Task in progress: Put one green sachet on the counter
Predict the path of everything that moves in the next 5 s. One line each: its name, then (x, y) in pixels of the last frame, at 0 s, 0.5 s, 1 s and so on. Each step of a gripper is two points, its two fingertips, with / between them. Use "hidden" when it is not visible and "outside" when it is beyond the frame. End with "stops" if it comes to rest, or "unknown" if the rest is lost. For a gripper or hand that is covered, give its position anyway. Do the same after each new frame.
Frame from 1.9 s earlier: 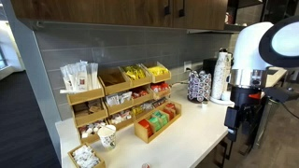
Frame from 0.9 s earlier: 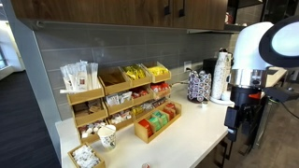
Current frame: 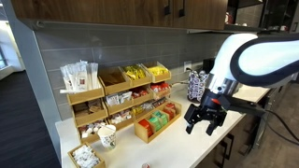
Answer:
gripper: (209, 134)/(190, 133) (200, 136)/(180, 133) (200, 136)/(180, 133) (186, 129)/(168, 121) (173, 132)/(158, 122) (166, 128)/(155, 116) (166, 126)/(155, 113) (165, 126)/(155, 114) (167, 130)/(157, 118) (162, 129)/(153, 117) (160, 129)/(152, 117)

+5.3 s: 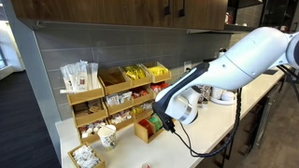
green sachet: (155, 123) (155, 123) (155, 123) (155, 122) (154, 120) (154, 118) (155, 117) (157, 116) (163, 116) (175, 131) (182, 138)
gripper: (160, 128)/(152, 116) (159, 126)/(154, 118) (158, 124)/(155, 119) (156, 120)/(156, 120) (157, 119)/(157, 119) (156, 115)/(156, 113) (157, 116)/(157, 116) (158, 115)/(158, 115) (163, 112)/(163, 112) (179, 128)/(179, 128) (192, 142)/(192, 142)

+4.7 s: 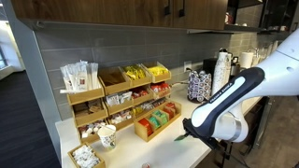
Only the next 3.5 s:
green sachet: (180, 138) (182, 139) (184, 140) (185, 135) (183, 128) (176, 134) (172, 146) (172, 150)
gripper: (185, 135)/(185, 135) (192, 141)/(192, 141) (190, 139)/(190, 139) (189, 132)/(189, 132) (191, 121)/(191, 121) (178, 116)/(177, 116) (178, 112)/(170, 112) (182, 112)/(165, 110)

